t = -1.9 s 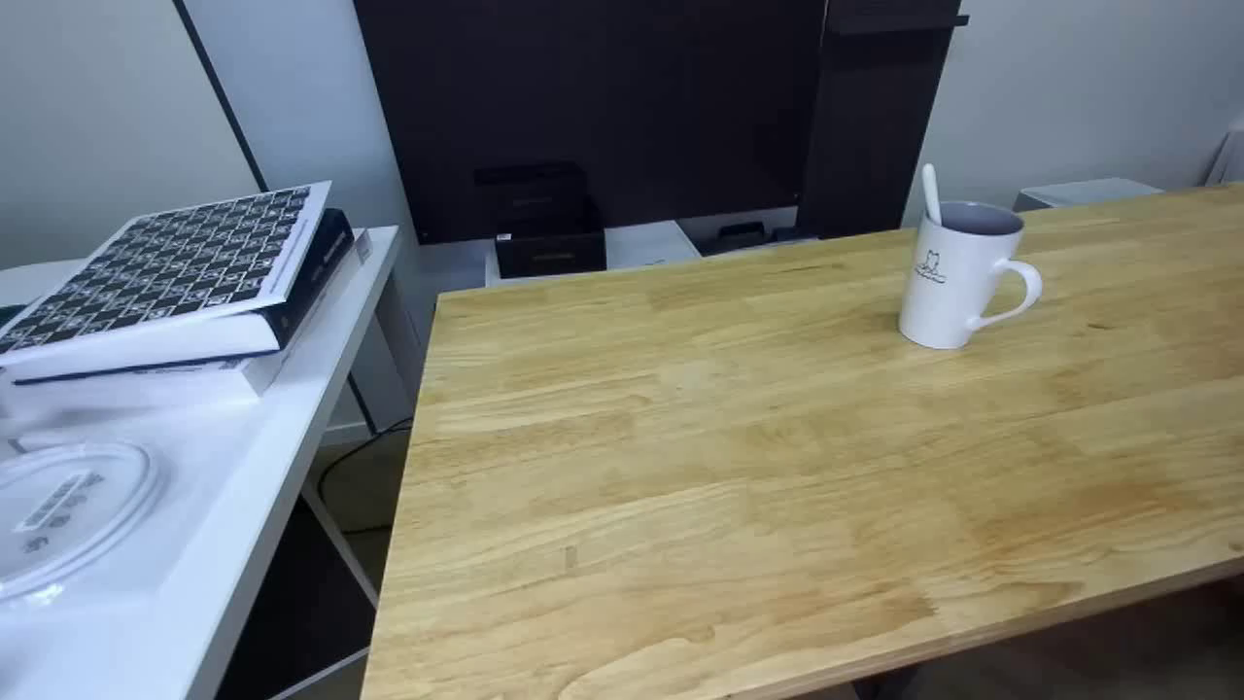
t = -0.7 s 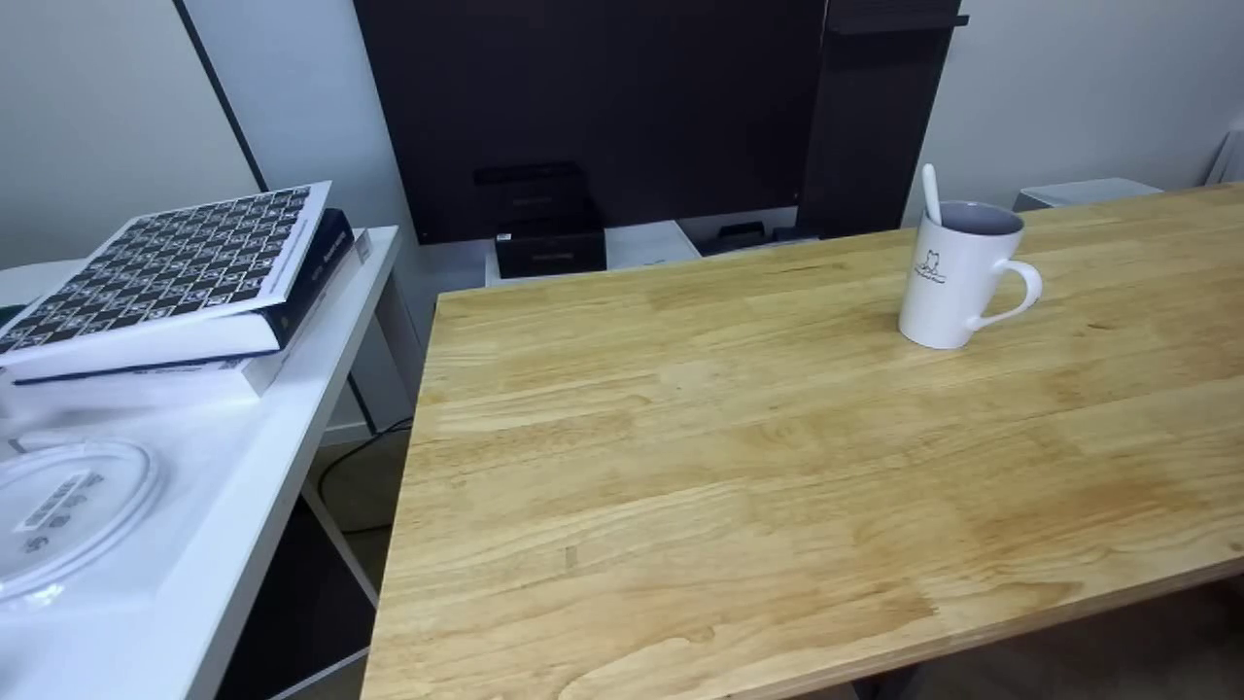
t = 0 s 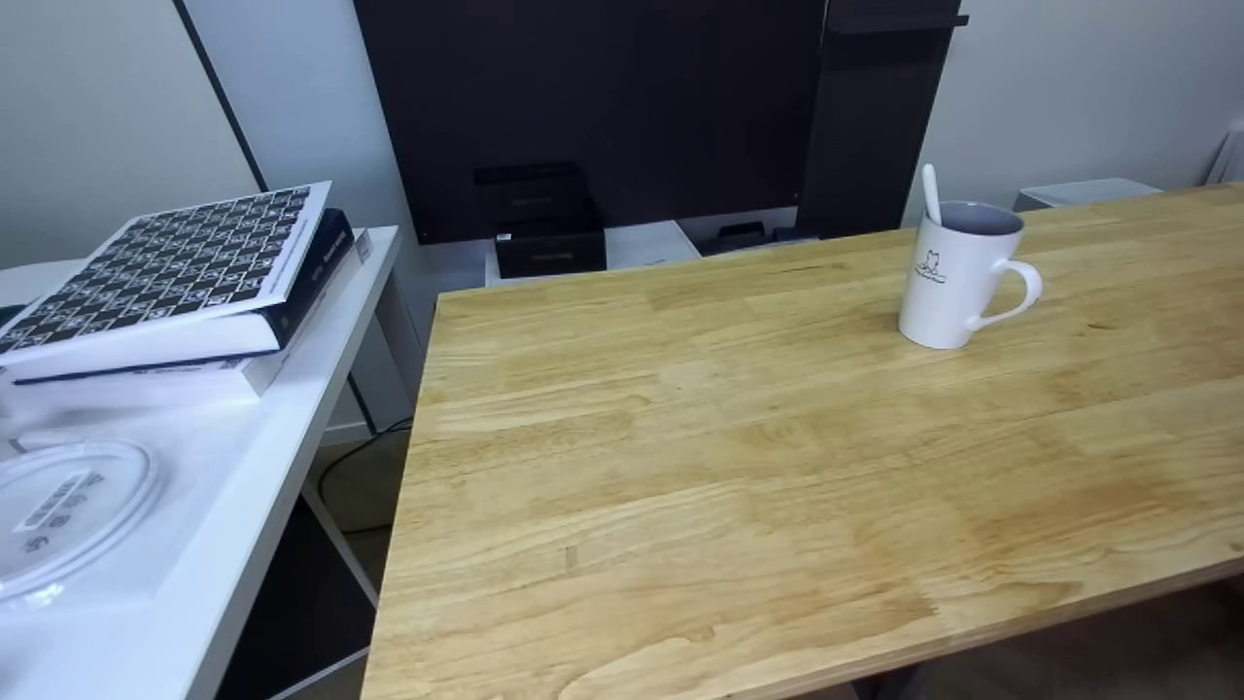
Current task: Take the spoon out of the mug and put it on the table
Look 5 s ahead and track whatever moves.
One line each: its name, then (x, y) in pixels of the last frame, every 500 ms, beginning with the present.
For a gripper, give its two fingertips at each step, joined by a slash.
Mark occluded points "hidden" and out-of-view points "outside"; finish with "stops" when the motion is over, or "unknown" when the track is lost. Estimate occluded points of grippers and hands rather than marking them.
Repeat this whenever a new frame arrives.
gripper: outside outside outside outside outside outside outside (1032, 19)/(1011, 21) (994, 103)/(978, 113) (970, 131)/(954, 146) (952, 154)/(937, 170)

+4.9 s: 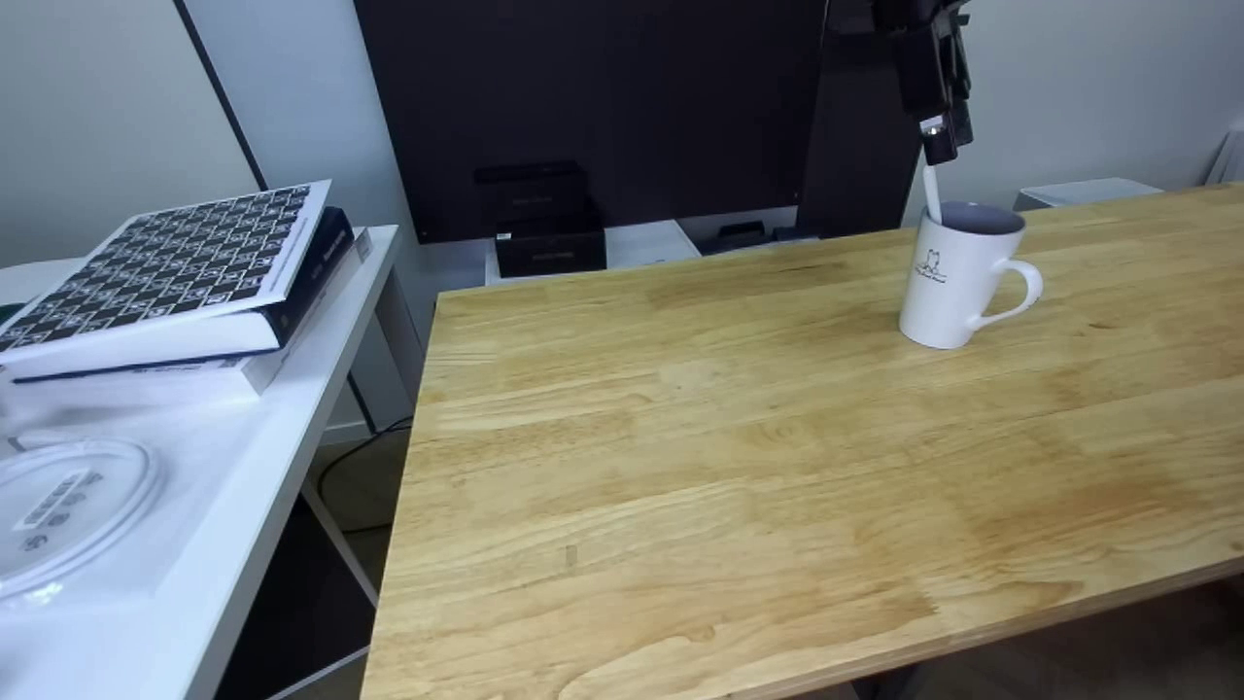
long metal spoon with white handle: (943, 245) (943, 245) (943, 245) (943, 245) (955, 226) (1000, 153) (1045, 80) (1097, 32) (1115, 47) (1090, 102) (1059, 172)
gripper: (956, 149)/(940, 164) (949, 161)/(934, 178) (948, 172)/(934, 189) (940, 191)/(931, 204) (934, 187)/(932, 191) (939, 152)/(937, 155) (1009, 8)/(1008, 7) outside outside (1076, 19)/(1075, 19) (1060, 103)/(1058, 104)

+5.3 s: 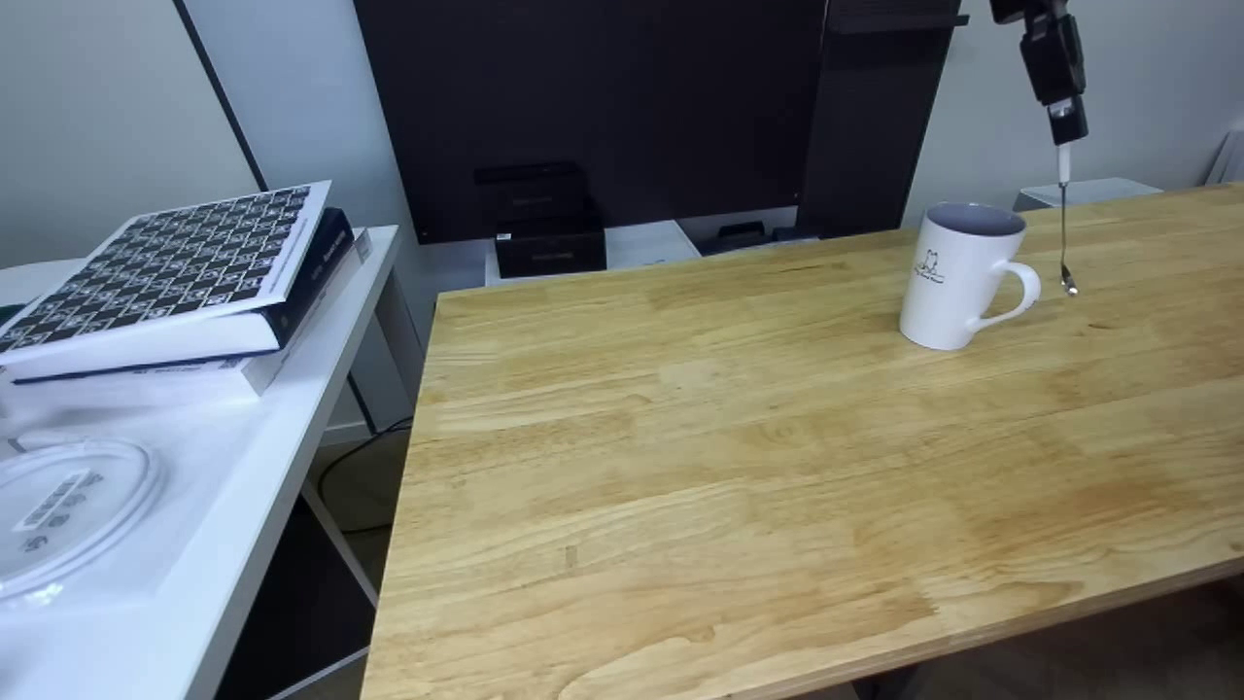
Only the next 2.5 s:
long metal spoon with white handle: (1065, 210) (1111, 259) (1153, 287) (1133, 334) (1113, 349) (1108, 350)
gripper: (1070, 143)/(1068, 144) (1111, 192)/(1109, 193) (1153, 214)/(1151, 216) (1166, 221)/(1162, 223) (1128, 186)/(1103, 196) (1069, 104)/(1009, 115)

